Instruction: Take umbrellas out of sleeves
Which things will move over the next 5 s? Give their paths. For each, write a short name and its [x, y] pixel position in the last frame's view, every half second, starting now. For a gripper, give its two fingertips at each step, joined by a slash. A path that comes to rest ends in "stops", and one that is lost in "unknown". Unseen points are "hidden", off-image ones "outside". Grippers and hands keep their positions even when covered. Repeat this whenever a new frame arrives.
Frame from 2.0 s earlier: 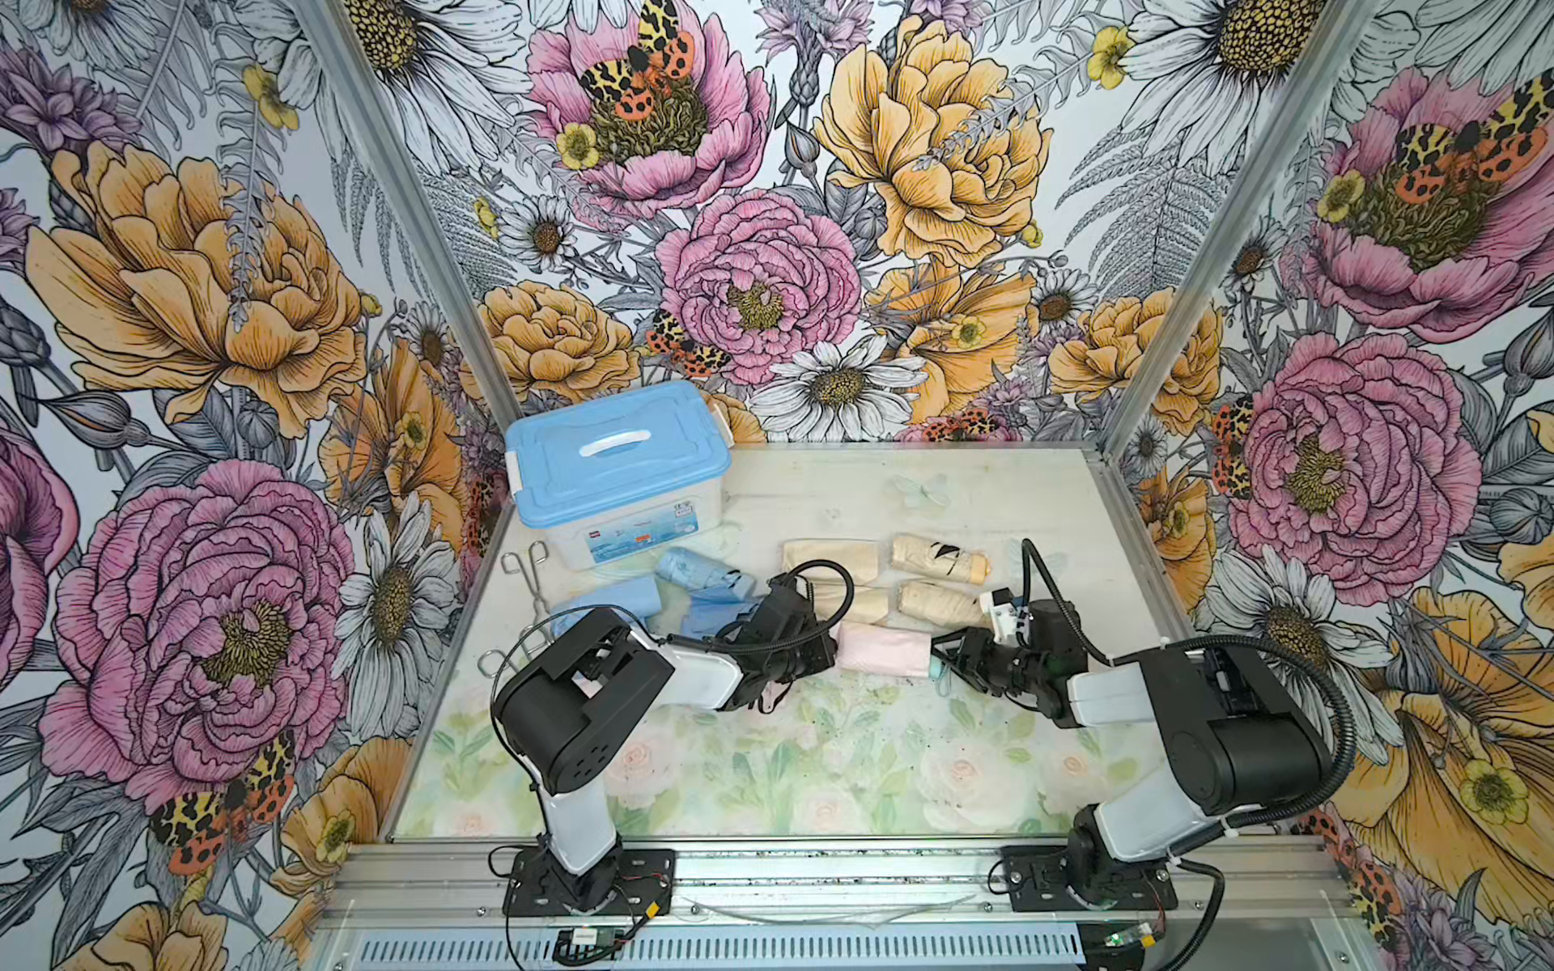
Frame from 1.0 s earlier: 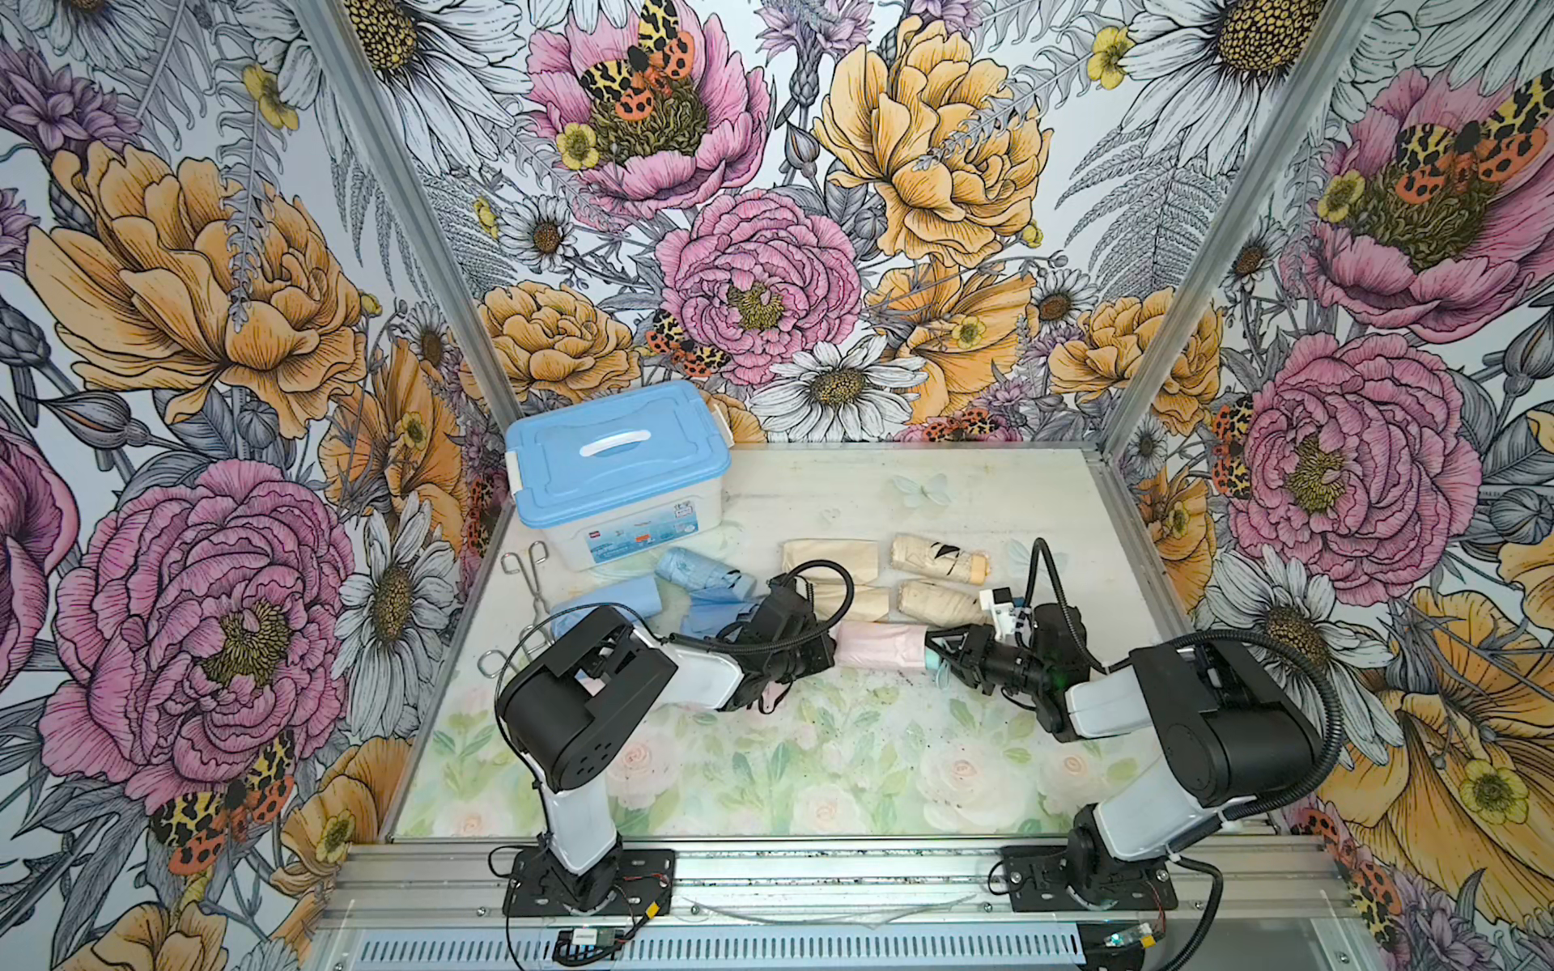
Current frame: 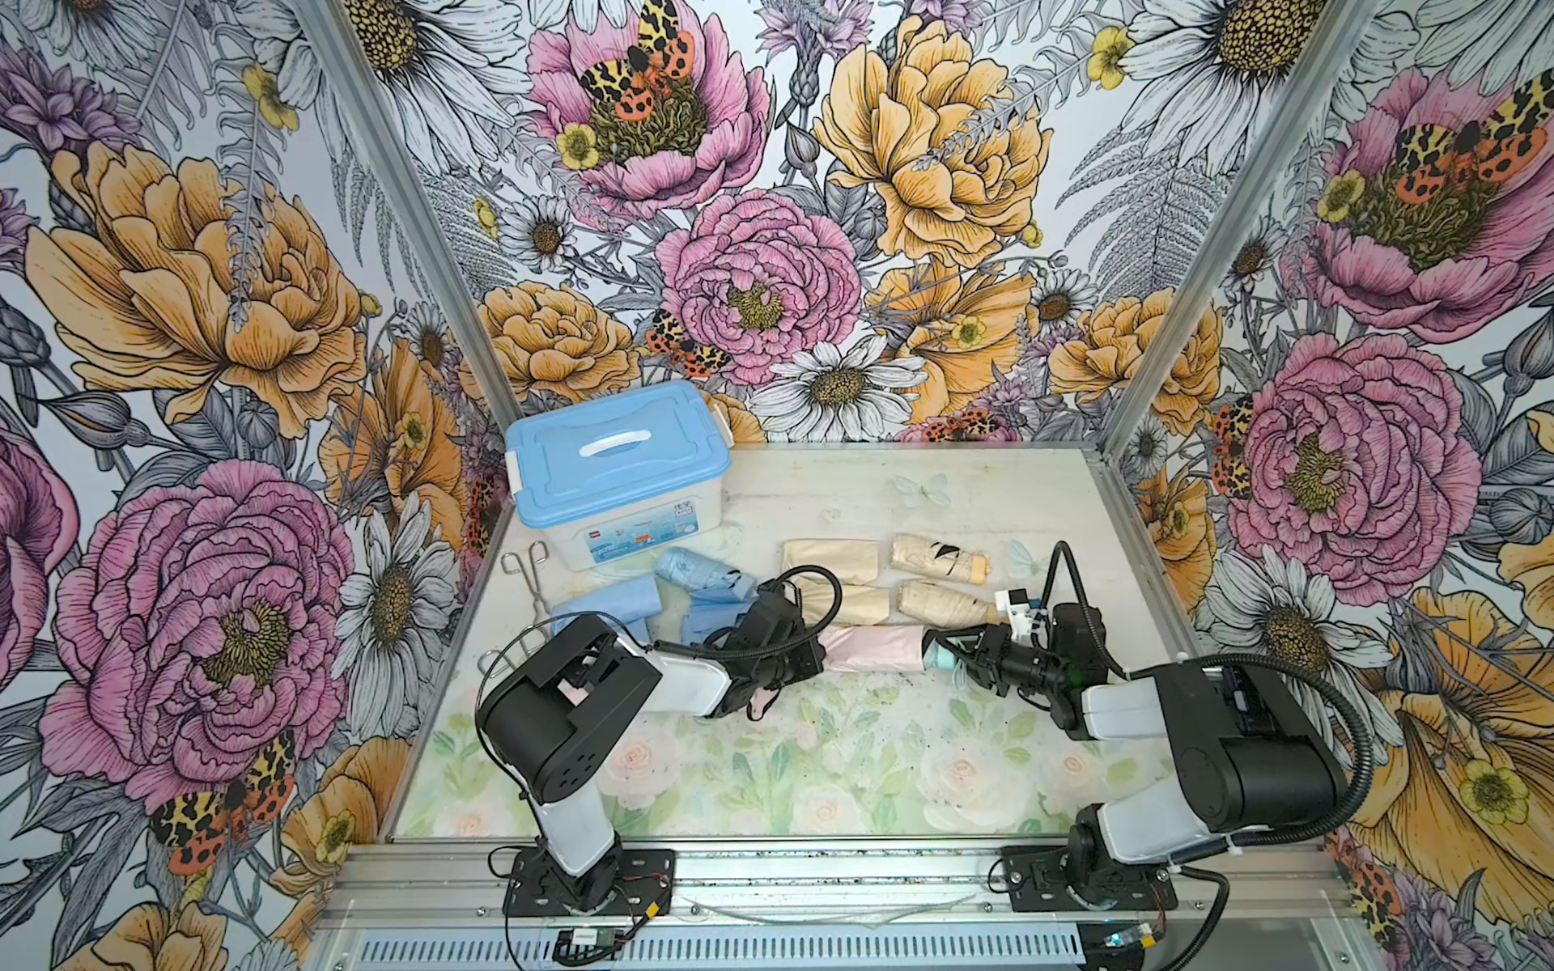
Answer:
pink umbrella sleeve: [869, 648] [869, 649] [869, 650] [870, 651] [871, 651] [865, 652] [857, 647] [849, 642] [834, 638] [826, 639] [824, 644]
left gripper: [825, 655]/[823, 646] [824, 655]/[821, 645] [822, 654]/[818, 644] [823, 654]/[818, 644] [828, 657]/[824, 647] [819, 652]/[814, 642] [812, 648]/[807, 638] [805, 644]/[800, 634] [791, 642]/[786, 632] [782, 642]/[777, 633] [779, 645]/[774, 635]

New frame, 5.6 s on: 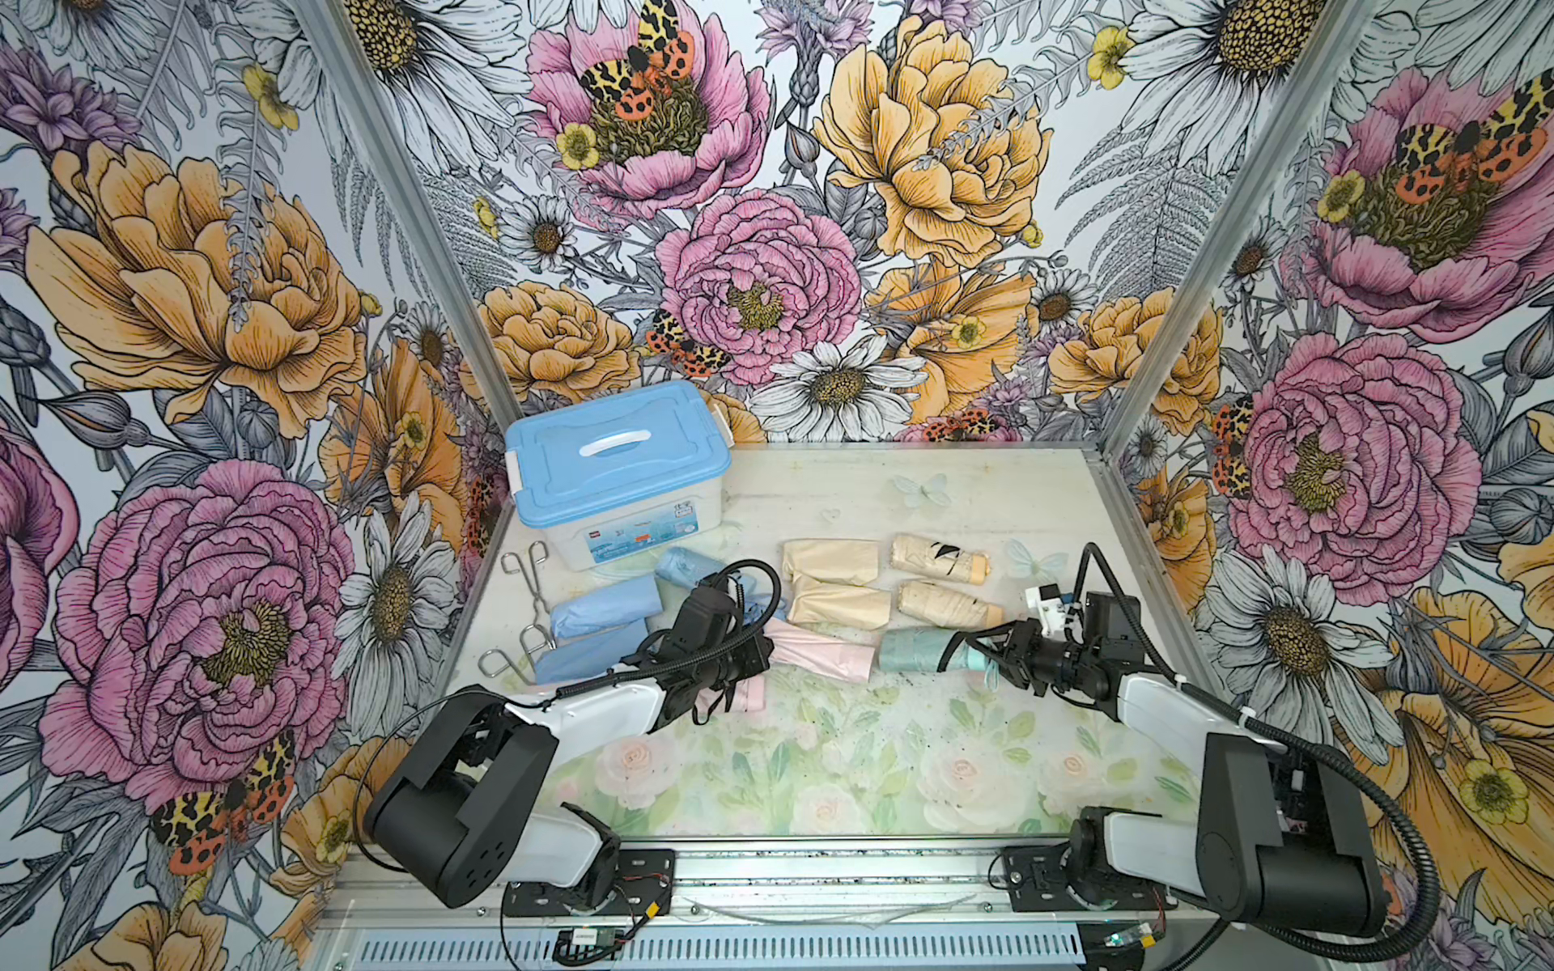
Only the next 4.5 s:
left gripper: [775, 648]/[770, 638] [780, 651]/[775, 642] [786, 655]/[781, 645] [781, 653]/[775, 636] [775, 651]/[767, 624] [711, 633]/[683, 603] [662, 627]/[619, 607] [653, 624]/[605, 614] [653, 624]/[605, 617] [663, 609]/[617, 602]
right gripper: [969, 641]/[969, 634] [980, 644]/[981, 637] [991, 647]/[993, 640] [1002, 645]/[1004, 637] [1013, 641]/[1015, 631] [1030, 622]/[1029, 600] [1032, 600]/[1038, 566] [1020, 602]/[1032, 563] [1005, 600]/[1020, 561] [1003, 600]/[1017, 561]

